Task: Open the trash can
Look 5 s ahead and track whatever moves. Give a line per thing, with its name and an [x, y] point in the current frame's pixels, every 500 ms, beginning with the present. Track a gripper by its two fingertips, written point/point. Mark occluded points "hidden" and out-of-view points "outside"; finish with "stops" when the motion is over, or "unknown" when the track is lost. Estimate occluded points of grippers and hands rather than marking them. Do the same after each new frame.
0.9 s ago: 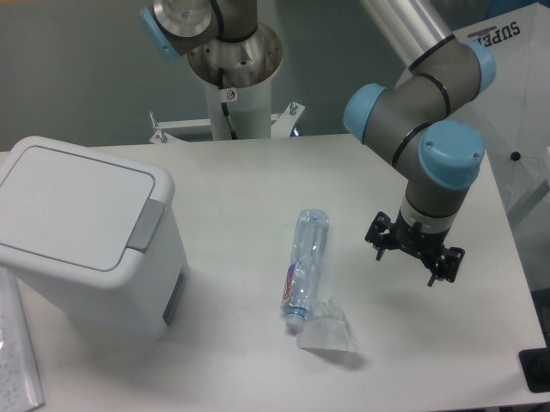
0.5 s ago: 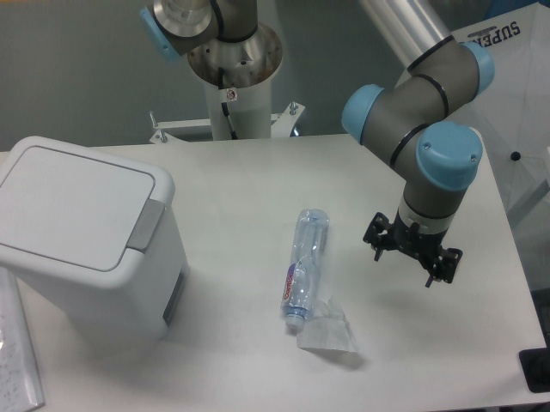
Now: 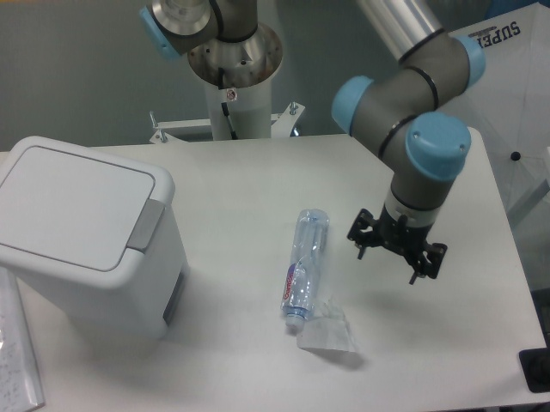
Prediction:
white trash can lid: [73, 208] [73, 208] [73, 208] [73, 208] [73, 208] [73, 208] [73, 208] [73, 208] [73, 208] [46, 188] [10, 164]
gripper: [420, 275]/[373, 252] [382, 280]/[328, 271] [333, 275]/[276, 270] [251, 255]/[188, 237] [217, 249]/[156, 229] [212, 252]/[152, 232] [213, 255]/[154, 235] [213, 257]/[154, 238] [213, 257]/[154, 238] [213, 257]/[154, 238] [208, 259]/[149, 240]

